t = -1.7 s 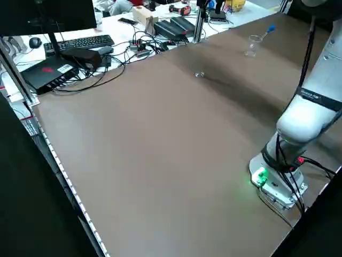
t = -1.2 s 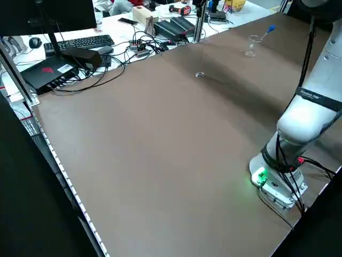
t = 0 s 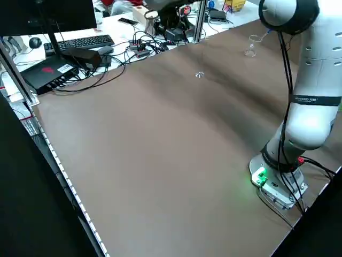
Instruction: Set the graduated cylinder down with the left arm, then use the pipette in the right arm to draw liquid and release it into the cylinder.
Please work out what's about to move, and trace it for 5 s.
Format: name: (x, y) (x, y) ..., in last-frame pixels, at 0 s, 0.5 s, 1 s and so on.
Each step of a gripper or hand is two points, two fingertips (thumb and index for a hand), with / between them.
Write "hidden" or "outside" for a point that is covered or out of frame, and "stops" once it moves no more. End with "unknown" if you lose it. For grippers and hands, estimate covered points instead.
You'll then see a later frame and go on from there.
left gripper: (167, 40)/(183, 36) (172, 47)/(187, 43) (178, 50)/(193, 48) (184, 52)/(200, 52) (190, 55)/(205, 56) (193, 56)/(206, 57) (197, 57)/(206, 58) (199, 57)/(205, 58) (206, 54)/(211, 55) (216, 50)/(221, 51) (226, 46)/(231, 47)

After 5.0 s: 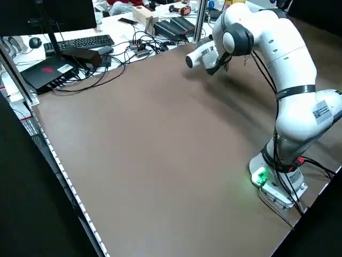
glass pipette with blue bulb: hidden hidden hidden hidden hidden hidden hidden (266, 21) (266, 18) (267, 15) (265, 11)
left gripper: (226, 46)/(231, 47) (224, 46)/(232, 47) (223, 47)/(233, 48) (221, 47)/(234, 49) (215, 39)/(229, 40) (209, 32)/(223, 32) (200, 30)/(215, 29) (187, 36)/(204, 32) (196, 25)/(212, 21) (205, 15)/(220, 11) (208, 14)/(223, 10)
right gripper: (271, 27)/(274, 29) (271, 27)/(274, 29) (271, 27)/(274, 29) (271, 27)/(274, 29) (271, 25)/(275, 27) (271, 23)/(275, 26) (273, 18)/(277, 20) (276, 6)/(281, 9) (277, 3)/(282, 5) (278, 0)/(283, 2) outside

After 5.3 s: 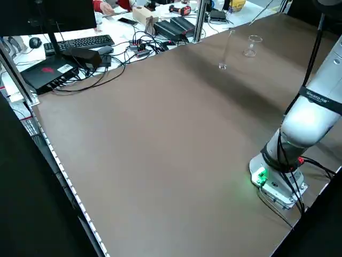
glass pipette with blue bulb: (265, 10) (259, 11) (253, 12) (251, 14) (251, 15) (250, 16) stops
left gripper: (209, 13)/(225, 10) (204, 14)/(220, 11) (200, 15)/(215, 12) (199, 15)/(214, 12) (200, 15)/(216, 11) stops
human hand: (113, 11)/(114, 14) (119, 16)/(119, 20) (125, 21)/(125, 26) (128, 23)/(128, 29) (129, 25)/(129, 31) (130, 26)/(130, 33) (128, 28)/(128, 35) (125, 28)/(124, 36) (116, 14)/(119, 22) (120, 11)/(122, 17) (124, 13)/(125, 19)

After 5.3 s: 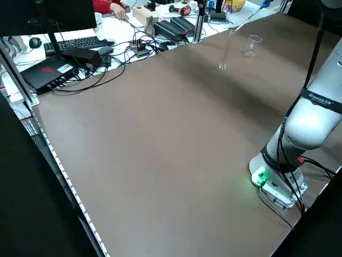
left gripper: (201, 16)/(218, 12) (201, 16)/(217, 13) (200, 16)/(216, 13) (198, 16)/(215, 12) (196, 14)/(212, 10) (194, 12)/(210, 9) (194, 13)/(209, 10) stops

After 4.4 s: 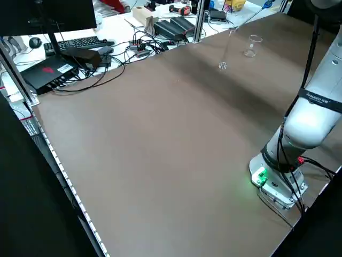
glass pipette with blue bulb: (252, 17) (253, 16) (257, 17) (261, 19) (263, 23) (265, 27) (265, 30) (263, 34) (262, 37) stops
right gripper: (267, 2)/(271, 5) (268, 1)/(272, 4) (269, 2)/(274, 5) (272, 4)/(277, 7) (274, 6)/(279, 9) (276, 8)/(281, 11) outside outside outside outside outside

